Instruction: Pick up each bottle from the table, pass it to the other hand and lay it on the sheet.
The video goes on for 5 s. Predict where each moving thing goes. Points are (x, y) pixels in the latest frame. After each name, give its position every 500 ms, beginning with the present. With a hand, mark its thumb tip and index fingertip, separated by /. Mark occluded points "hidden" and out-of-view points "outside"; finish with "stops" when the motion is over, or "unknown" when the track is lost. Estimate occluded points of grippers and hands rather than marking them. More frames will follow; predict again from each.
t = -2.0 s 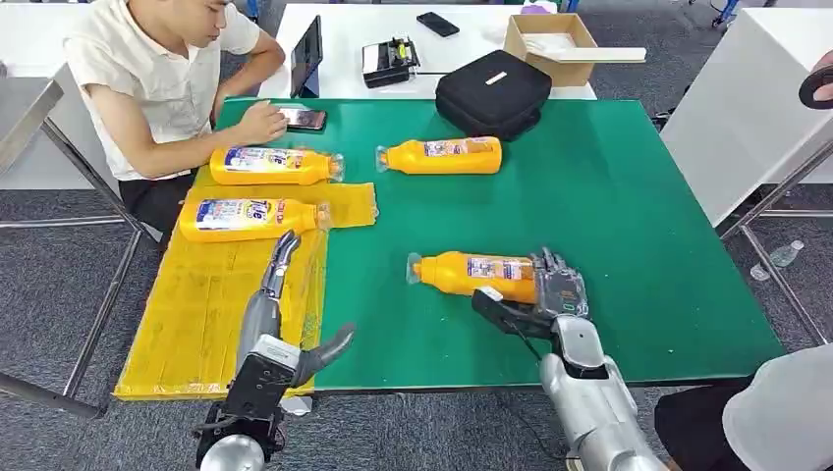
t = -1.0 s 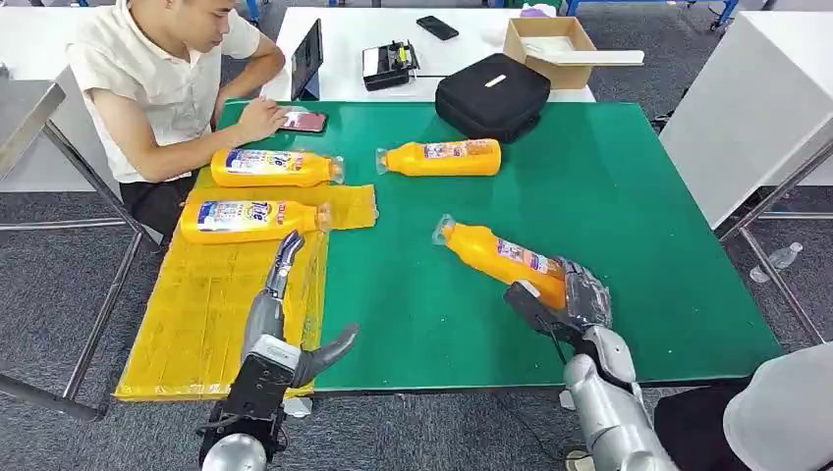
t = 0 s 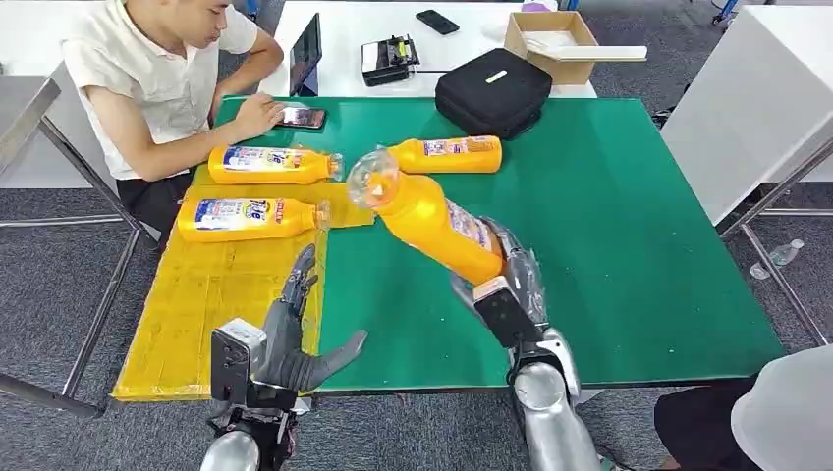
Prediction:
orange detergent bottle: (435, 221) (349, 246) (325, 256) (305, 267) (285, 277) (284, 275) (285, 272) (284, 272) (270, 279) (279, 308) (286, 303)
left robot hand: (363, 334)/(312, 248) (371, 329)/(325, 258) (370, 315)/(316, 252) (359, 306)/(303, 238) (349, 297)/(290, 224) (345, 295)/(298, 232) (344, 291)/(302, 239) (305, 306)/(288, 238) (288, 310)/(279, 244) (294, 332)/(288, 277) (302, 328)/(297, 273)
right robot hand: (456, 278)/(484, 219) (391, 291)/(406, 230) (371, 298)/(379, 234) (356, 306)/(359, 245) (341, 314)/(338, 256) (327, 330)/(338, 255) (316, 348)/(339, 261) (382, 318)/(418, 240) (423, 294)/(469, 220) (431, 282)/(479, 210) (426, 284)/(474, 210)
seated man's right hand: (275, 107)/(285, 113) (276, 108)/(289, 109) (271, 109)/(282, 112) (269, 105)/(281, 111) (268, 102)/(279, 109) (235, 57)/(247, 64) (228, 36)/(241, 46) (285, 102)/(296, 111) (297, 116)/(308, 123) stops
bystander's hand: outside outside outside outside outside outside outside (823, 234)/(803, 245) (774, 230)/(746, 243) (755, 219)/(725, 230) (758, 228)/(729, 239)

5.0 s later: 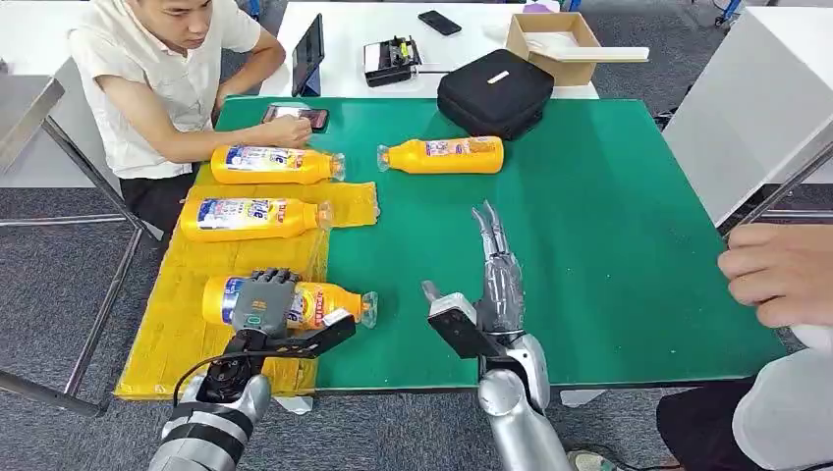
orange detergent bottle: (286, 303) (288, 303) (289, 302) (290, 301) (289, 297) (288, 296) (277, 294) (264, 283) (256, 245) stops
orange detergent bottle: (442, 155) (442, 155) (442, 155) (442, 155) (442, 155) (478, 247) (489, 275) (492, 283) stops
left robot hand: (302, 328)/(297, 273) (312, 325)/(313, 271) (322, 322)/(328, 270) (332, 317)/(335, 260) (338, 299)/(306, 217) (325, 311)/(261, 237) (329, 319)/(264, 245) (336, 326)/(277, 249) (344, 331)/(290, 252) (354, 335)/(302, 253) (357, 338)/(310, 256)
right robot hand: (426, 284)/(474, 210) (423, 286)/(471, 211) (421, 287)/(468, 213) (425, 287)/(476, 215) (456, 278)/(523, 216) (525, 295)/(582, 225) (525, 304)/(563, 235) (509, 312)/(529, 245) (499, 317)/(513, 252) (504, 310)/(522, 244) (509, 310)/(532, 247)
seated man's right hand: (301, 120)/(312, 126) (301, 121)/(312, 127) (302, 122)/(312, 128) (310, 122)/(323, 127) (351, 120)/(375, 118) (404, 236)/(428, 230) (369, 261)/(378, 279) (321, 255)/(315, 298) (308, 165)/(312, 192) (305, 111)/(317, 118) (304, 111)/(314, 117)
bystander's hand: (758, 228)/(729, 239) outside outside outside outside outside outside outside outside (812, 93)/(785, 73) (791, 99)/(766, 80)

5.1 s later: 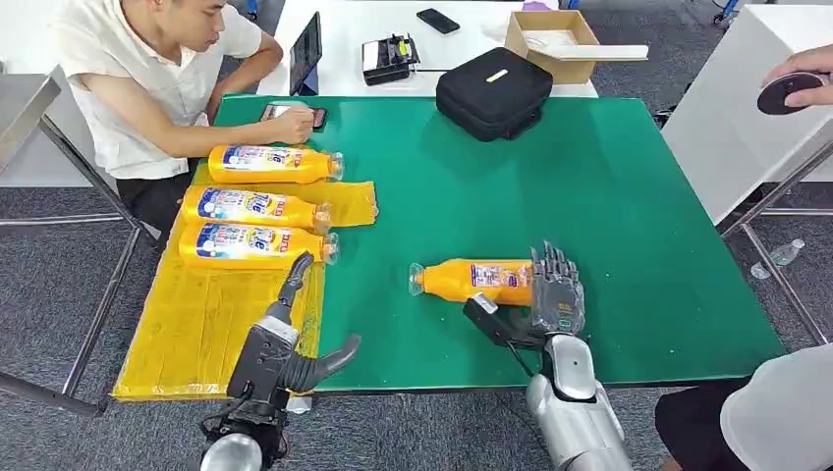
orange detergent bottle: (492, 281) (494, 276) (496, 271) (497, 266) (497, 257) (489, 255) (472, 251) (413, 241) (390, 247) (366, 254) (363, 255)
left robot hand: (358, 338)/(311, 256) (362, 340)/(318, 258) (366, 342)/(324, 260) (367, 341)/(321, 259) (359, 333)/(307, 253) (353, 327)/(302, 256) (370, 342)/(332, 271) (387, 346)/(351, 278) (372, 325)/(335, 269) (357, 304)/(318, 260) (358, 301)/(327, 257)
right robot hand: (510, 311)/(534, 248) (515, 305)/(539, 252) (520, 300)/(543, 255) (524, 298)/(546, 254) (528, 298)/(549, 257) (523, 301)/(540, 259) (498, 301)/(522, 251) (445, 286)/(466, 234) (426, 292)/(445, 235) (407, 298)/(425, 235) (404, 300)/(421, 237)
seated man's right hand: (303, 111)/(314, 117) (302, 113)/(312, 119) (301, 115)/(311, 120) (300, 115)/(311, 121) (299, 115)/(309, 120) (302, 115)/(312, 121) (302, 108)/(319, 120) (295, 112)/(308, 122) (285, 110)/(298, 118) (275, 107)/(287, 114) (275, 107)/(287, 115)
bystander's hand: (786, 100)/(763, 82) (778, 107)/(760, 88) (776, 109)/(761, 89) (800, 88)/(778, 71) (823, 70)/(797, 55) outside outside outside outside outside outside

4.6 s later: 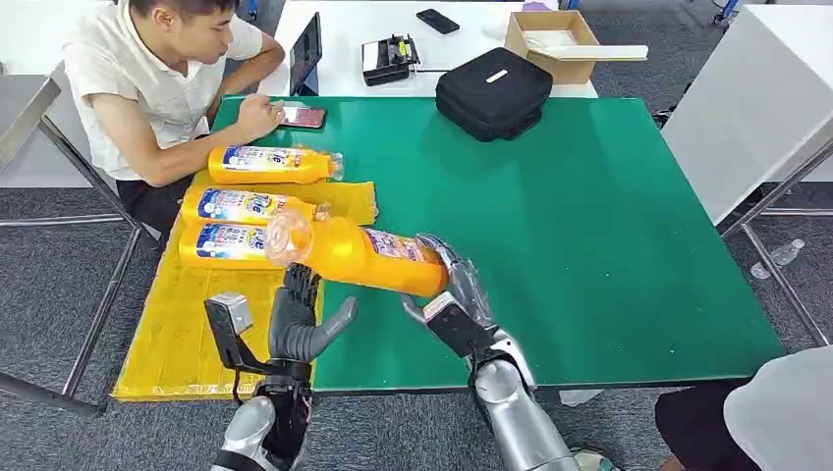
orange detergent bottle: (362, 255) (364, 255) (351, 264) (338, 270) (332, 272) (326, 274) (322, 274) (317, 273) (311, 271) (279, 281) (280, 302)
left robot hand: (354, 299)/(315, 258) (360, 302)/(330, 257) (358, 300)/(325, 246) (354, 296)/(320, 238) (352, 292)/(325, 236) (348, 289)/(329, 235) (344, 288)/(331, 235) (338, 294)/(320, 235) (332, 303)/(305, 234) (314, 314)/(305, 250) (317, 332)/(318, 276)
right robot hand: (404, 299)/(420, 235) (404, 300)/(421, 237) (395, 304)/(412, 242) (385, 310)/(401, 248) (377, 315)/(394, 253) (370, 318)/(388, 257) (364, 321)/(381, 260) (428, 302)/(469, 245) (508, 277)/(580, 226) (535, 262)/(620, 211) (530, 265)/(615, 213)
seated man's right hand: (273, 107)/(285, 113) (275, 108)/(287, 115) (279, 110)/(292, 119) (282, 110)/(295, 120) (282, 110)/(296, 118) (282, 109)/(297, 116) (282, 108)/(297, 115) (285, 109)/(300, 117) (288, 110)/(305, 119) stops
bystander's hand: outside outside outside outside outside outside (819, 68)/(811, 113) outside outside outside (784, 208)/(756, 224)

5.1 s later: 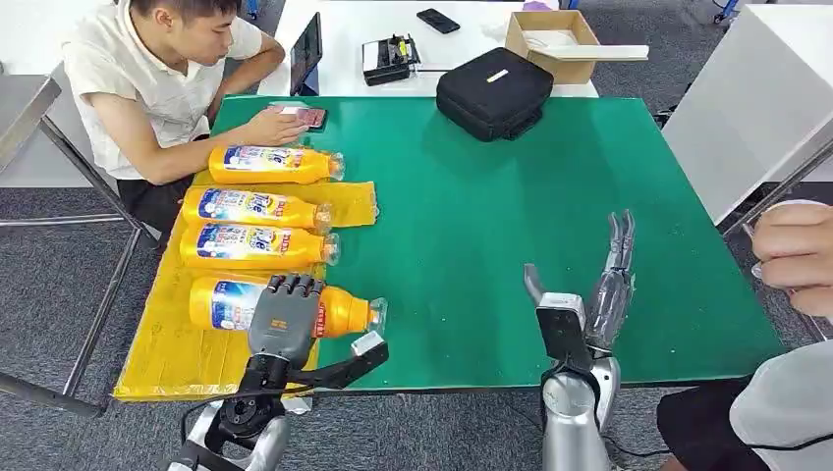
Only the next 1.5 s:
right robot hand: (528, 267)/(613, 215) (518, 268)/(600, 216) (514, 275)/(592, 224) (502, 286)/(575, 234)
bystander's hand: (784, 208)/(756, 224) (737, 219)/(705, 232) (716, 230)/(683, 242) (704, 226)/(673, 238)

